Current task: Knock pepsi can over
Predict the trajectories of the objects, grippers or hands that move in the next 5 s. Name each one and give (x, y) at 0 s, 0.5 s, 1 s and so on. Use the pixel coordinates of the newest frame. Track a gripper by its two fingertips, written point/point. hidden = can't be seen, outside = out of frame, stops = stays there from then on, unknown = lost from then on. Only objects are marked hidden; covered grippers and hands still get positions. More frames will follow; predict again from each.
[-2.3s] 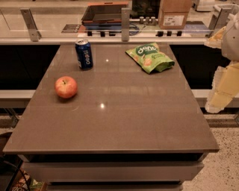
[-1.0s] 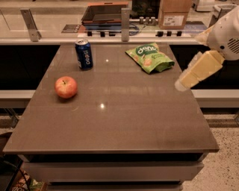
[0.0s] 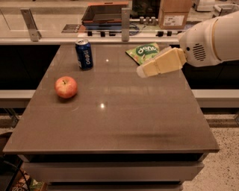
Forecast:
robot gripper with yellow fingers: (139, 73)/(145, 65) (139, 71)/(145, 63) (132, 65)/(138, 58) (122, 57)/(128, 49) (111, 48)/(117, 41) (100, 44)/(107, 36) (90, 42)/(97, 34) (85, 43)/(92, 36) (81, 47)/(87, 39) (77, 51)/(84, 42) (74, 54)/(81, 46)

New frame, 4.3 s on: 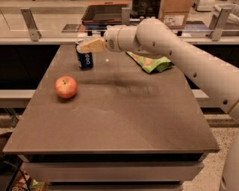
robot gripper with yellow fingers: (78, 49)/(84, 41) (75, 53)/(82, 45) (73, 56)/(80, 47) (70, 58)/(78, 49) (69, 59)/(77, 50) (72, 59)/(80, 50) (74, 55)/(80, 48) (75, 52)/(79, 47) stops

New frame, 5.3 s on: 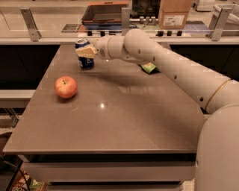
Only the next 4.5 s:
blue pepsi can: (85, 54) (88, 50) (90, 47) (92, 48) (93, 53) (94, 59) (93, 61) (90, 62) (87, 62) (87, 62)
robot gripper with yellow fingers: (76, 51)/(80, 46) (80, 48)/(83, 43) (81, 45)/(84, 40) (81, 46)/(85, 41) (82, 51)/(86, 46) (83, 58)/(86, 52) (83, 63)/(87, 57) (79, 66)/(83, 60) (77, 66)/(81, 60) (77, 67)/(81, 60)

